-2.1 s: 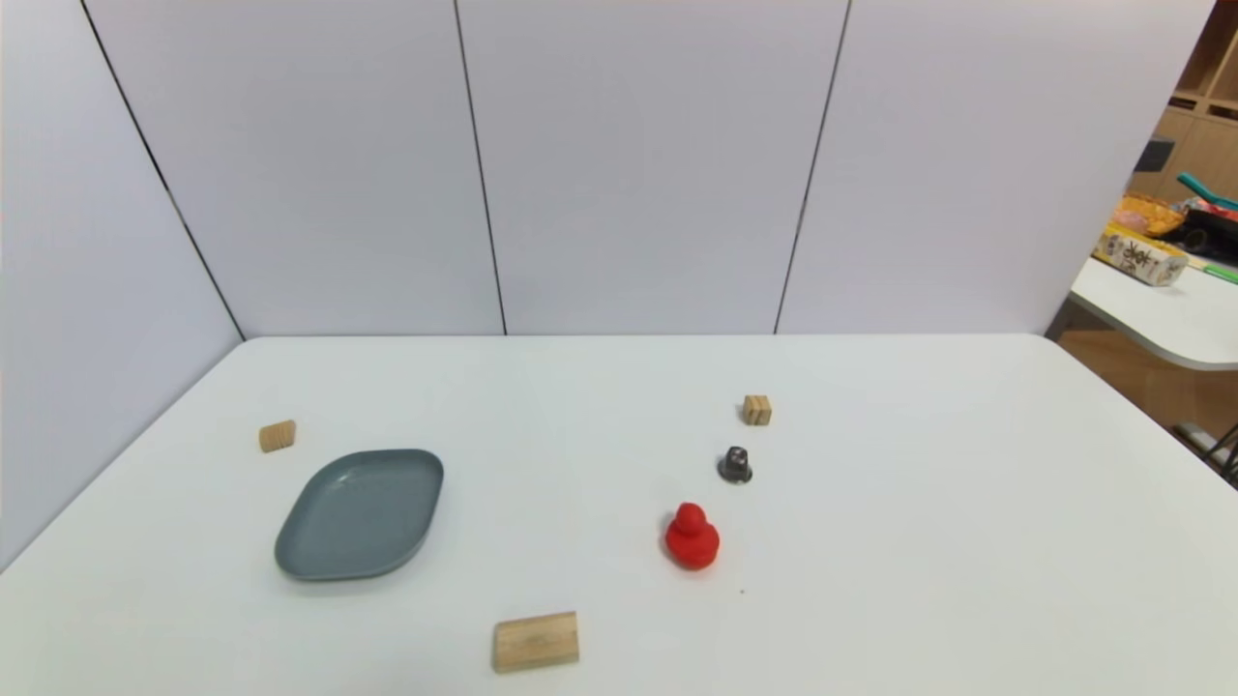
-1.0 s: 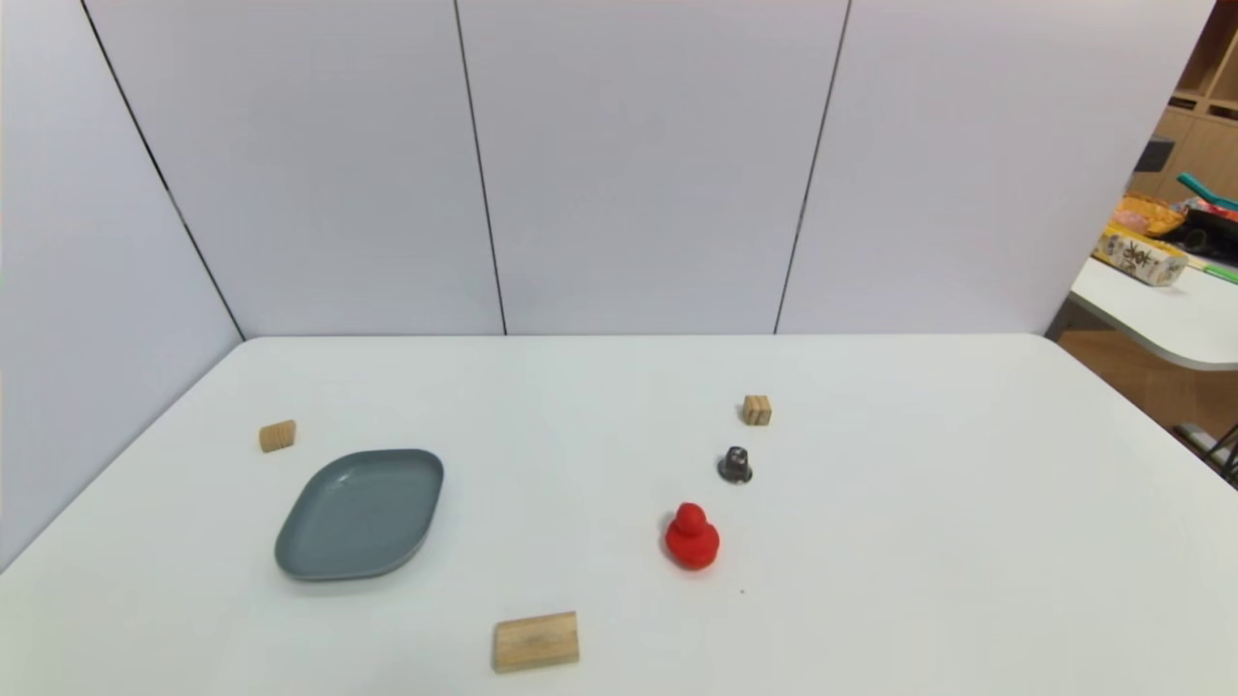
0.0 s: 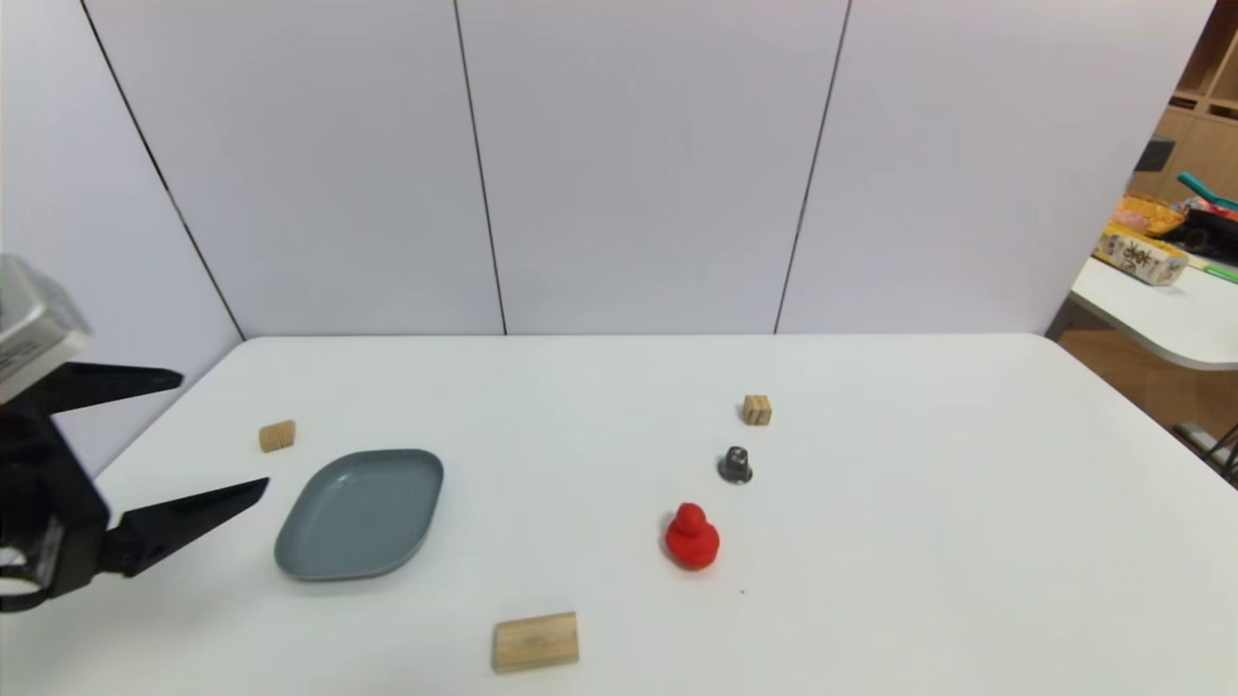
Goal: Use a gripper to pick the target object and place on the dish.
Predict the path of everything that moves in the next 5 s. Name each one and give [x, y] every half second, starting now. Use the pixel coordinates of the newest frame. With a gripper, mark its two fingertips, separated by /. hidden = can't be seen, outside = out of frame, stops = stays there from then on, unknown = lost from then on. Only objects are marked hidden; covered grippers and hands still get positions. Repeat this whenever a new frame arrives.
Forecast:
robot's left gripper: [176, 365]/[257, 461] [430, 328]/[472, 404] [582, 316]/[632, 375] [666, 312]/[741, 351] [713, 345]/[792, 385] [740, 350]/[815, 395] [752, 370]/[821, 415] [736, 359]/[801, 400] [731, 367]/[794, 407] [722, 360]/[788, 394] [723, 357]/[792, 387]

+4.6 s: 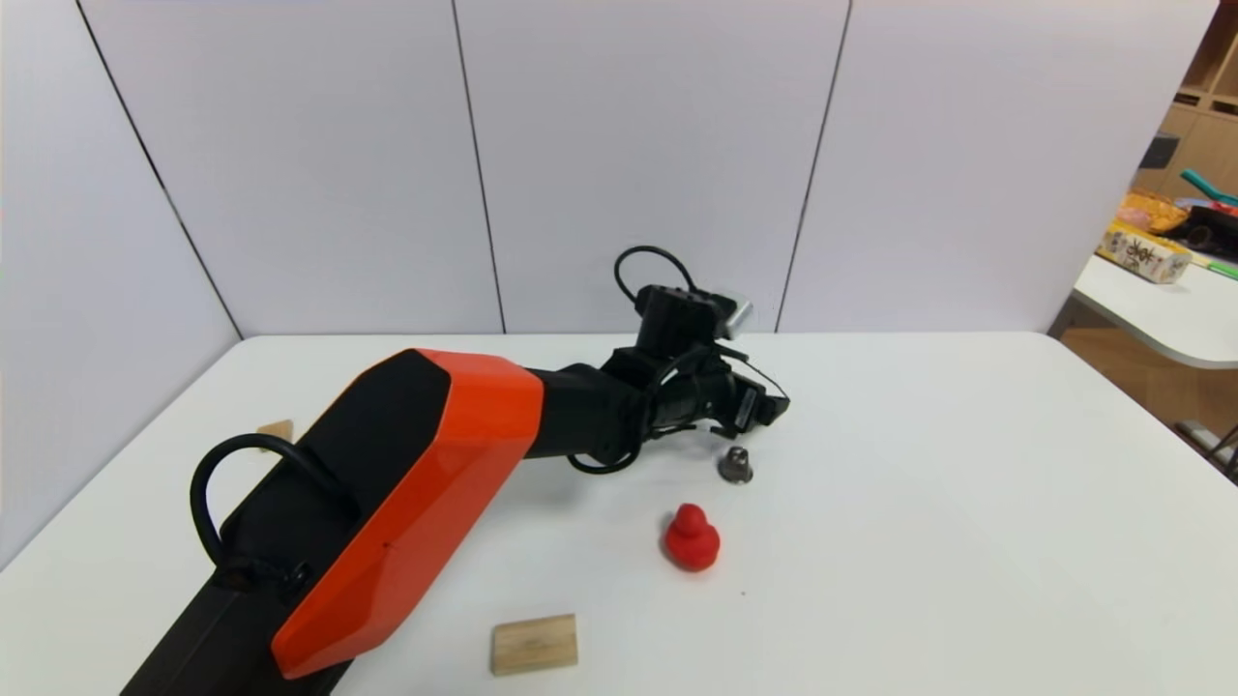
small grooved wooden cube: hidden hidden hidden [756, 410] [756, 410] [756, 410] [756, 410] [756, 410] [755, 405] [752, 393] [749, 377]
robot's left gripper: [719, 356]/[787, 388] [725, 358]/[794, 389] [723, 366]/[791, 401] [725, 370]/[793, 406] [725, 374]/[792, 410] [726, 372]/[792, 408] [727, 371]/[793, 406] [731, 373]/[787, 402] [747, 382]/[769, 393] [748, 377]/[770, 388] [735, 349]/[757, 360]

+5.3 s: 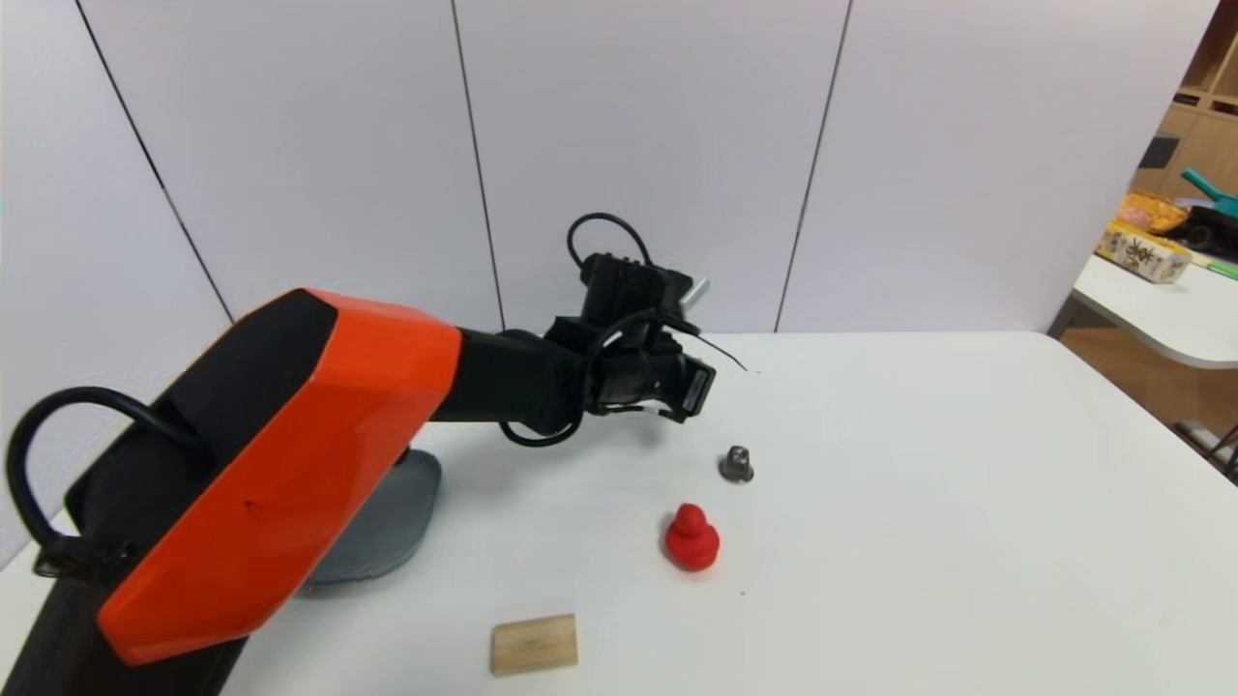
small grooved wooden cube: hidden [503, 389] [450, 405] [384, 437] [388, 470] [391, 496] stops
robot's left gripper: [687, 348]/[708, 359] [570, 360]/[592, 371] [424, 382]/[448, 392] [376, 417]/[402, 426] [382, 466]/[407, 474] [392, 474]/[416, 482] [378, 464]/[432, 481] [330, 420]/[406, 443] [182, 393]/[287, 429] outside/[84, 500] outside/[47, 659]

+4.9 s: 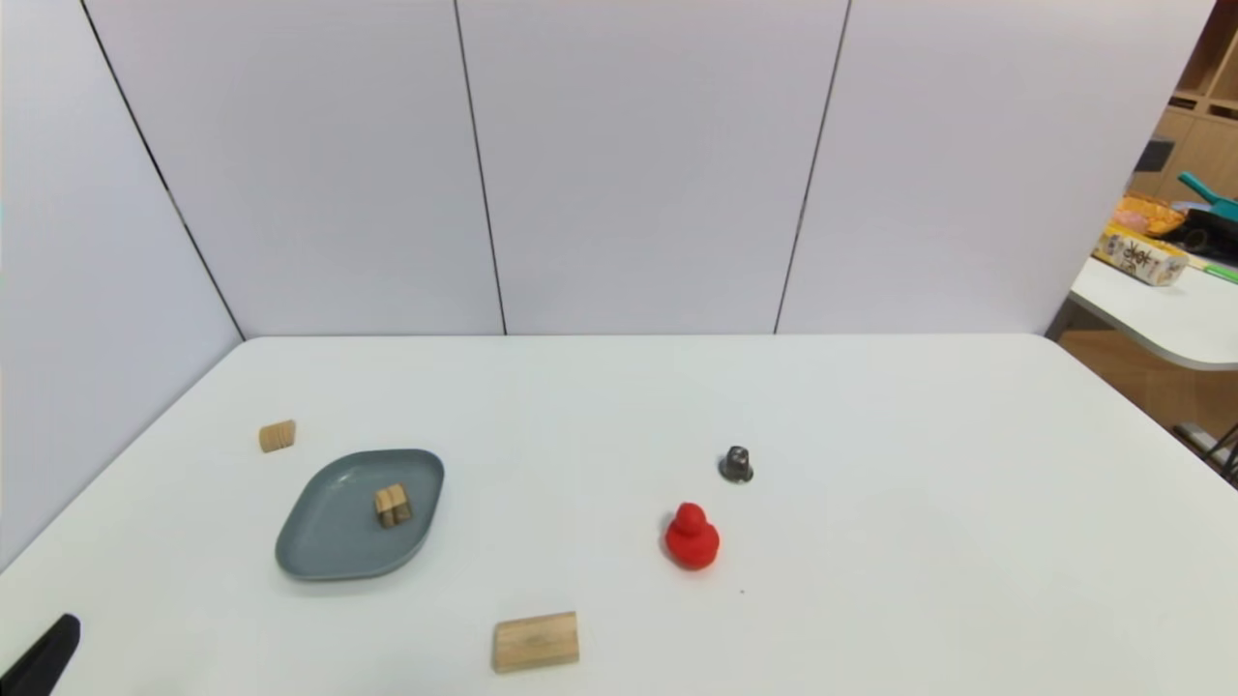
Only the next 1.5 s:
robot's left gripper: outside/[34, 613] outside outside outside

